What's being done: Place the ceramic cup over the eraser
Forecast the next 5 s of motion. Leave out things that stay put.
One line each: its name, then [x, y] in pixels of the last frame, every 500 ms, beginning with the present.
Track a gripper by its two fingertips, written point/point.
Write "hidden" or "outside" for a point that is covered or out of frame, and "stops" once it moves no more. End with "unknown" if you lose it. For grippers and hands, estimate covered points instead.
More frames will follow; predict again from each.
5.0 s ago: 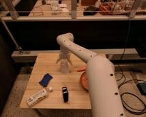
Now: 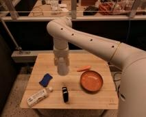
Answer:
white ceramic cup: [63, 67] [62, 70] [61, 73] [60, 76] [60, 78] [59, 81] [58, 84] [58, 84] [59, 85] [62, 85] [64, 85]
robot's right gripper: [64, 66]/[62, 66] [63, 67]/[62, 67] [63, 69]/[62, 69] [62, 72]/[60, 72] [59, 76]/[58, 76] [59, 79]/[58, 79] [59, 83]/[58, 83] [58, 83]/[57, 83] [59, 83]/[58, 83] [61, 84]/[60, 84] [65, 83]/[64, 83]

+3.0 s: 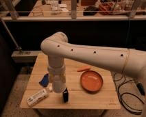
white ceramic cup: [58, 84] [58, 84] [59, 85] [62, 85] [64, 85] [64, 87] [63, 88] [61, 90] [61, 92] [61, 92] [62, 93]
robot's right gripper: [59, 83]/[58, 83] [58, 83]/[57, 83] [59, 83]/[58, 83] [61, 84]/[60, 84] [65, 83]/[64, 83] [63, 86]/[62, 86] [62, 88]/[61, 88] [61, 89]/[60, 89] [61, 91]/[60, 91] stops

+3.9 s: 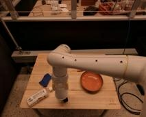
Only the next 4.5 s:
black eraser: [65, 94] [64, 95] [64, 95] [64, 95] [64, 95] [64, 95] [63, 95] stops
robot's right gripper: [61, 90]/[60, 90] [61, 91]/[60, 91] [62, 91]/[61, 91] [62, 91]/[61, 91] [64, 91]/[59, 91] [65, 91]/[58, 91] [67, 91]/[57, 91] [68, 90]/[56, 91] stops

